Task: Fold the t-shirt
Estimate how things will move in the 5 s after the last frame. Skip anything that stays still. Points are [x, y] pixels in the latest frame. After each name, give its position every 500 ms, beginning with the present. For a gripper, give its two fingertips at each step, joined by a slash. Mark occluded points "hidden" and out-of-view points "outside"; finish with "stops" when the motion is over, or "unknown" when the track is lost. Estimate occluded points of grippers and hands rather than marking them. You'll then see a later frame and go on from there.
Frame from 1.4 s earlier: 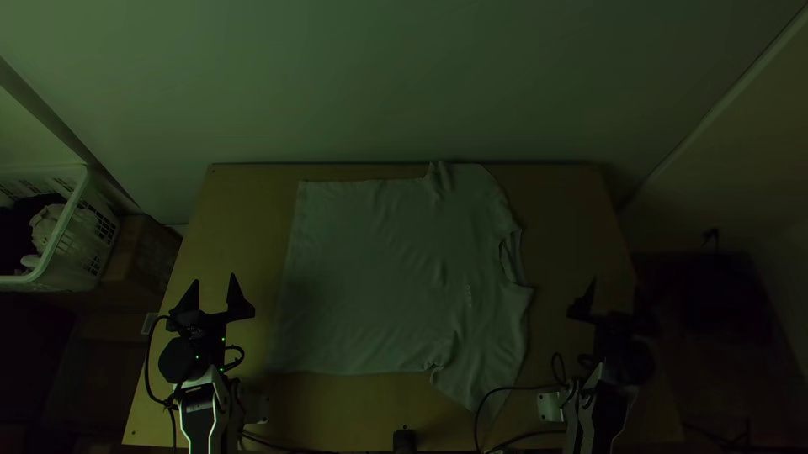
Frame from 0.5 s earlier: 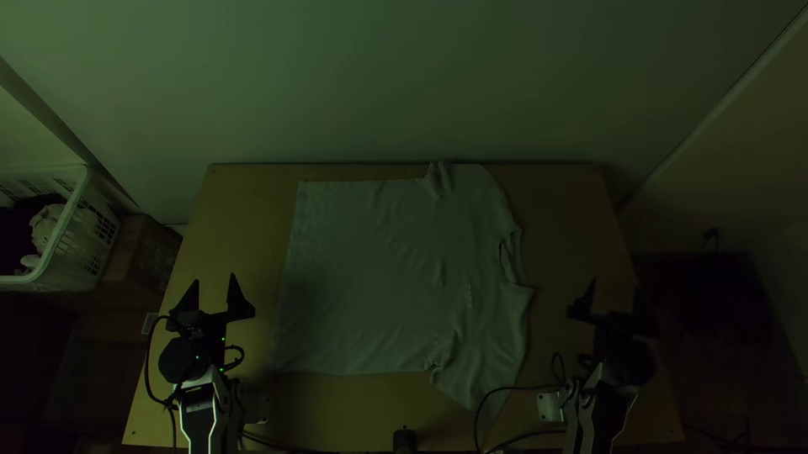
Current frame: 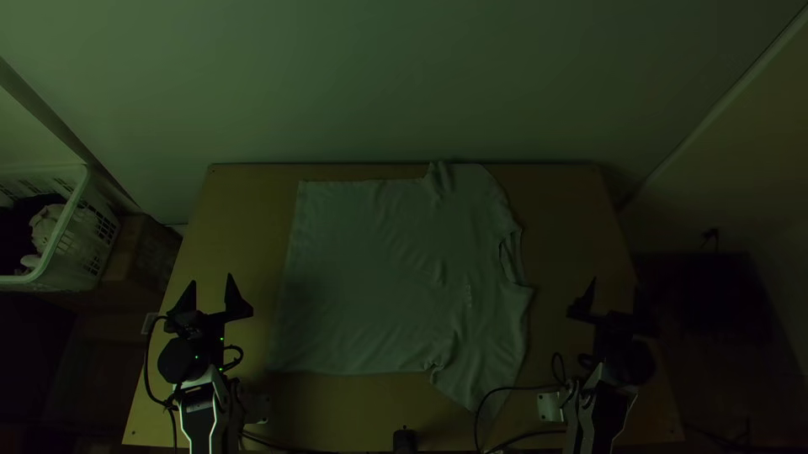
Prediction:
robot's left gripper: [195, 281]/[235, 274] [196, 283]/[237, 277] [187, 257]/[231, 254] [167, 204]/[215, 203] [187, 154]/[232, 156] [227, 144]/[266, 146] [252, 155]/[285, 156] [277, 169]/[307, 171] [281, 181]/[310, 183] [285, 182]/[314, 185] [288, 184]/[316, 187]
robot's right gripper: [592, 276]/[635, 285] [591, 276]/[635, 285] [609, 246]/[657, 255] [635, 179]/[685, 187] [610, 132]/[657, 137] [554, 129]/[592, 132] [516, 138]/[549, 142] [508, 144]/[539, 149] [503, 146]/[533, 151] [502, 144]/[532, 149] [497, 154]/[525, 160]

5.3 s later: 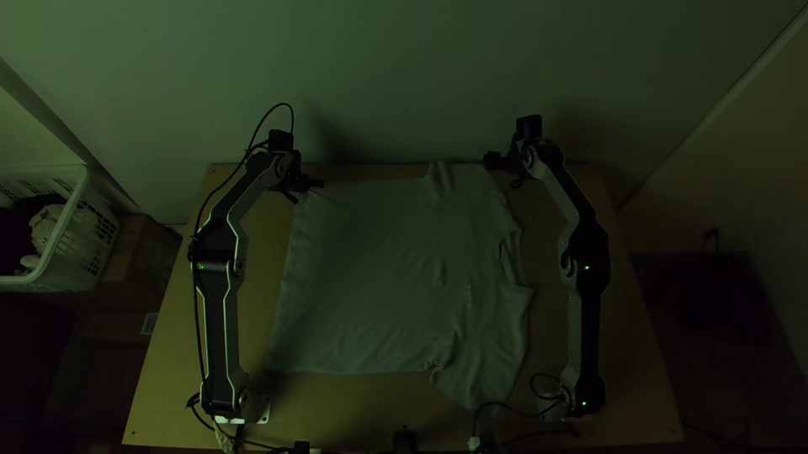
light grey t-shirt: [407, 277] [407, 277] [407, 277] [406, 277] [404, 274] [403, 275] [403, 279] [403, 283] [403, 290] stops
robot's left gripper: [287, 184]/[315, 188] [286, 186]/[315, 189] [286, 186]/[315, 189] [284, 181]/[313, 184] [297, 168]/[297, 168] [292, 169]/[292, 169] [287, 181]/[287, 181] [283, 192]/[283, 192] [283, 210]/[283, 210] [285, 230]/[285, 230] [269, 232]/[300, 232]
robot's right gripper: [487, 163]/[515, 168] [478, 173]/[505, 178] [475, 175]/[502, 179] [477, 174]/[504, 178] [482, 166]/[510, 171] [487, 161]/[515, 166] [490, 178]/[520, 182] [496, 191]/[527, 194] [500, 214]/[532, 216] [500, 241]/[532, 242] [503, 246]/[536, 248]

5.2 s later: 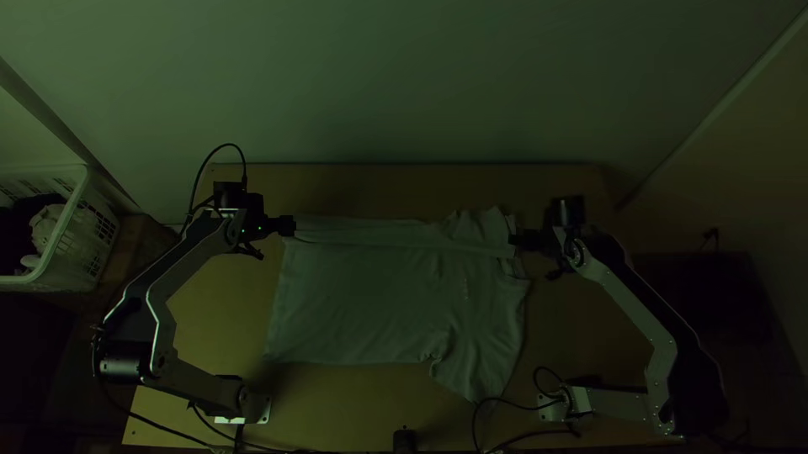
light grey t-shirt: [403, 296] [403, 296] [403, 296] [403, 296] [403, 296] [403, 296] [403, 296] [403, 295] [403, 294] [407, 284] [406, 266]
robot's left gripper: [265, 224]/[296, 224] [248, 241]/[282, 245] [244, 300]/[278, 305] [242, 334]/[275, 348] [242, 345]/[270, 365] [249, 345]/[274, 368] [267, 331]/[290, 356] [264, 327]/[289, 350] [259, 322]/[285, 344] [258, 305]/[285, 325] [258, 266]/[287, 282]
robot's right gripper: [513, 235]/[547, 238] [521, 257]/[559, 258] [518, 291]/[555, 289] [513, 316]/[550, 315] [510, 325]/[547, 324] [509, 337]/[545, 335] [500, 353]/[536, 350] [491, 362]/[526, 359] [488, 355]/[522, 350] [499, 326]/[535, 325] [502, 288]/[538, 288]

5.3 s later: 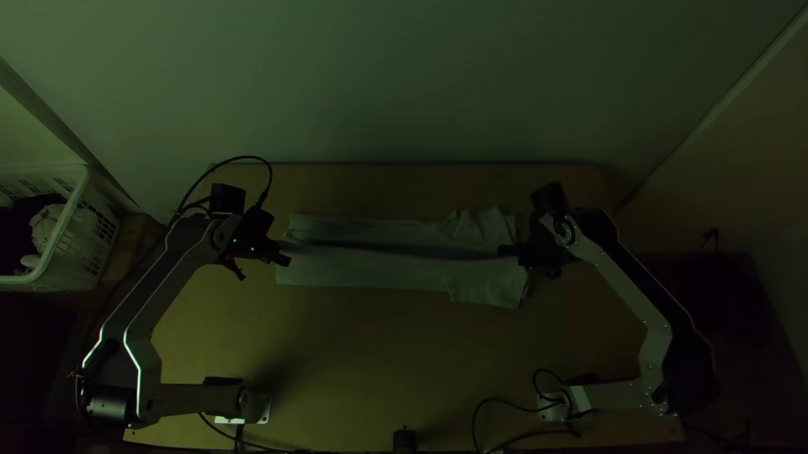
light grey t-shirt: [405, 256] [405, 250] [404, 245] [404, 243] [404, 243] [405, 243] [405, 243] [406, 243] [397, 244] [354, 242] [315, 239]
robot's left gripper: [261, 243]/[290, 258] [263, 225]/[293, 239] [269, 216]/[298, 227] [267, 207]/[296, 212] [259, 215]/[282, 210] [269, 239]/[288, 232] [287, 240]/[306, 235] [312, 236]/[334, 235] [312, 238]/[336, 237] [254, 235]/[282, 231] [206, 218]/[240, 215]
robot's right gripper: [502, 262]/[537, 263] [497, 235]/[531, 238] [494, 214]/[526, 217] [509, 197]/[542, 199] [514, 162]/[547, 170] [525, 156]/[558, 166] [525, 154]/[559, 164] [522, 155]/[557, 165] [521, 169]/[555, 178] [522, 179]/[555, 189] [531, 185]/[564, 196]

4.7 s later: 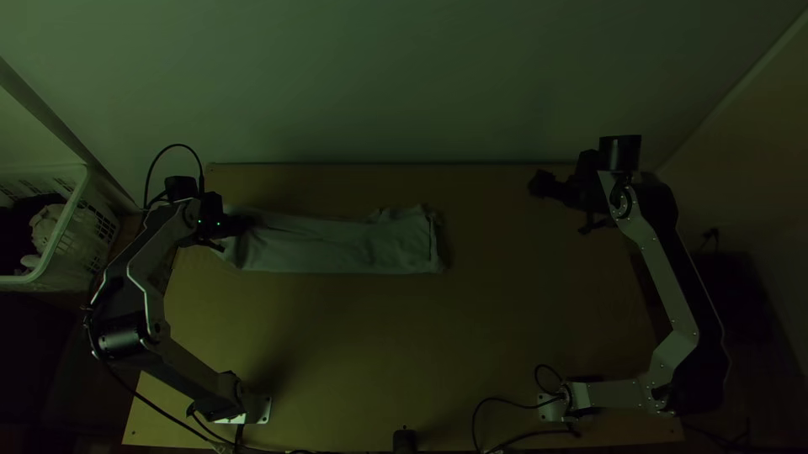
light grey t-shirt: [330, 241] [314, 238] [331, 235] [353, 239] [368, 241] [373, 241] stops
robot's left gripper: [228, 230]/[258, 225] [211, 208]/[247, 209] [260, 196]/[296, 205] [318, 204]/[352, 215] [356, 218]/[389, 229] [399, 214]/[431, 224] [353, 173]/[389, 178] [242, 133]/[285, 135] [157, 188]/[208, 185] [134, 273]/[187, 267] [184, 269]/[227, 262]
robot's right gripper: [525, 182]/[558, 192] [535, 186]/[568, 198] [544, 191]/[577, 204] [548, 200]/[581, 214] [549, 205]/[582, 218] [541, 212]/[573, 225] [540, 198]/[573, 207] [590, 151]/[634, 157] [643, 169]/[707, 167] [610, 255]/[672, 251] [577, 262]/[625, 261]

